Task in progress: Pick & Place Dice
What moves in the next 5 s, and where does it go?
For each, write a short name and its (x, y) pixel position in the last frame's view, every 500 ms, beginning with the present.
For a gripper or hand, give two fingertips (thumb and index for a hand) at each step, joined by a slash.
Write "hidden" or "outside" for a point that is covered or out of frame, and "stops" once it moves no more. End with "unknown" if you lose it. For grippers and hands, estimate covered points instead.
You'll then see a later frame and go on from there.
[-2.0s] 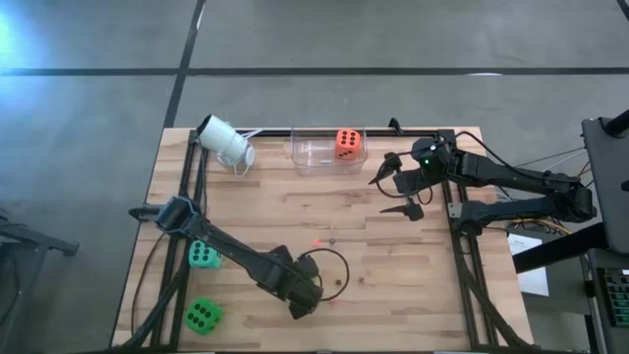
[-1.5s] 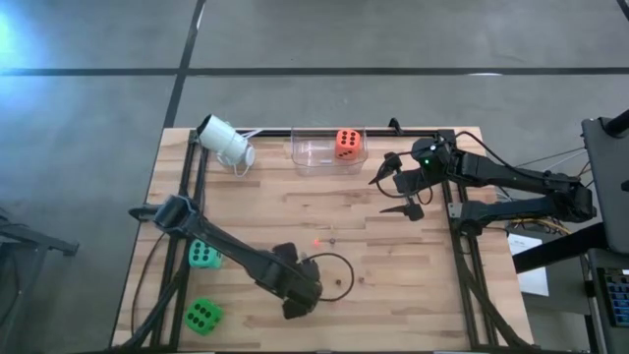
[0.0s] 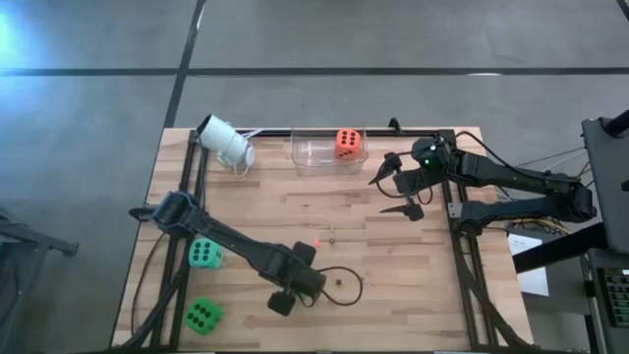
green foam die: (303, 289) (303, 289) (303, 289) (303, 289) (303, 289) (303, 289) (303, 289) (303, 287) (304, 278) (307, 229) (316, 164)
robot's left gripper: (305, 271)/(293, 297) (306, 272)/(293, 297) (307, 271)/(293, 296) (309, 274)/(296, 298) (310, 273)/(297, 297) (309, 277)/(296, 298) (309, 277)/(298, 299) (311, 277)/(299, 299) (311, 264)/(299, 287) (310, 206)/(307, 231) (315, 147)/(315, 172)

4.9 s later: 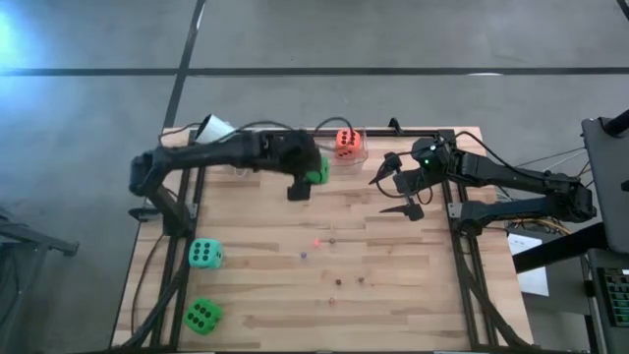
green foam die: (316, 170) (319, 140) stops
hand on the left: outside outside (291, 352)/(289, 338) (290, 346)/(289, 330) (290, 342)/(290, 323) (292, 341)/(292, 322) (295, 340)/(293, 322) (295, 339)/(293, 322) (295, 338)/(294, 321) (296, 333)/(294, 318) (296, 331)/(295, 318)
robot's left gripper: (314, 154)/(315, 179) (317, 125)/(318, 149) (322, 128)/(321, 150) stops

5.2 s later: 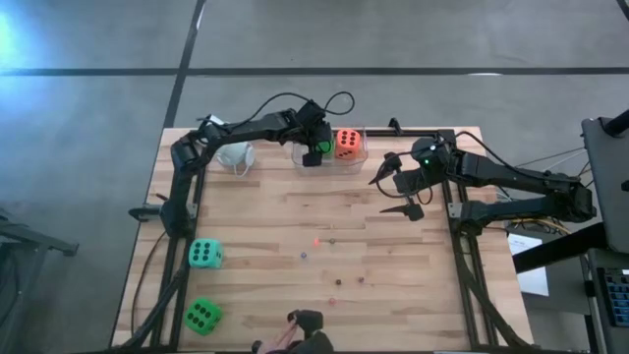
robot's right gripper: (380, 212)/(370, 186) (375, 207)/(366, 180) (359, 174)/(359, 149) (358, 168)/(361, 144) (358, 169)/(360, 145) (357, 164)/(359, 143) (350, 155)/(350, 149) (335, 142)/(335, 141) (326, 141)/(326, 141) stops

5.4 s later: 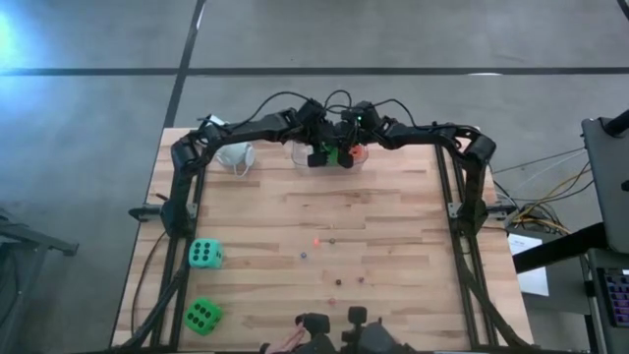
hand on the left: (303, 333)/(302, 322) (299, 342)/(298, 325) (294, 347)/(288, 330) outside outside outside outside outside outside outside outside
robot's left gripper: (330, 131)/(331, 153) (327, 130)/(328, 152) (316, 132)/(316, 154) (305, 148)/(303, 172) (290, 173)/(291, 199) (267, 209)/(268, 237) (232, 235)/(235, 262) (216, 236)/(215, 262) (208, 240)/(206, 266) stops
robot's right gripper: (324, 143)/(324, 143) (328, 139)/(328, 139) (344, 138)/(344, 138) (367, 151)/(367, 151) (370, 164)/(370, 164) (370, 164)/(370, 164) (370, 168)/(370, 168) stops

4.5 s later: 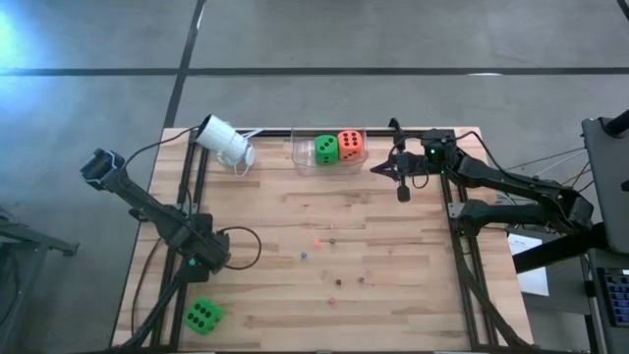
robot's left gripper: (207, 239)/(205, 265) (208, 240)/(206, 266) (213, 238)/(211, 264) (216, 237)/(216, 263) (212, 241)/(217, 266) (211, 240)/(217, 264) (212, 242)/(217, 266) stops

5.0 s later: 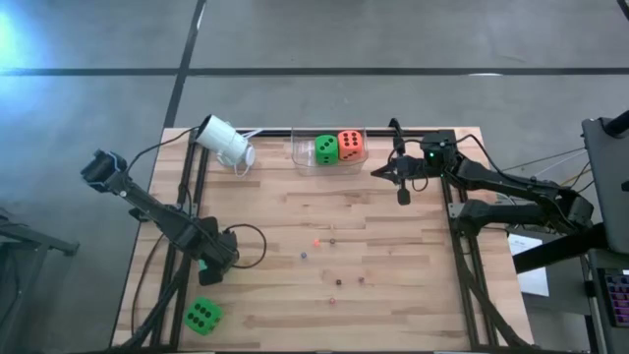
teal foam die: (212, 259) (213, 259) (213, 259) (215, 260) (219, 261) (229, 258) (254, 238) (279, 193) (298, 158) (322, 131) (338, 125)
robot's left gripper: (217, 244)/(219, 269) (218, 244)/(220, 270) (220, 245)/(220, 270) (218, 248)/(218, 271) (221, 248)/(221, 271) (228, 245)/(229, 267) (254, 223)/(257, 246) (272, 177)/(276, 201) (294, 141)/(299, 165) (321, 116)/(324, 140) (334, 115)/(337, 137)

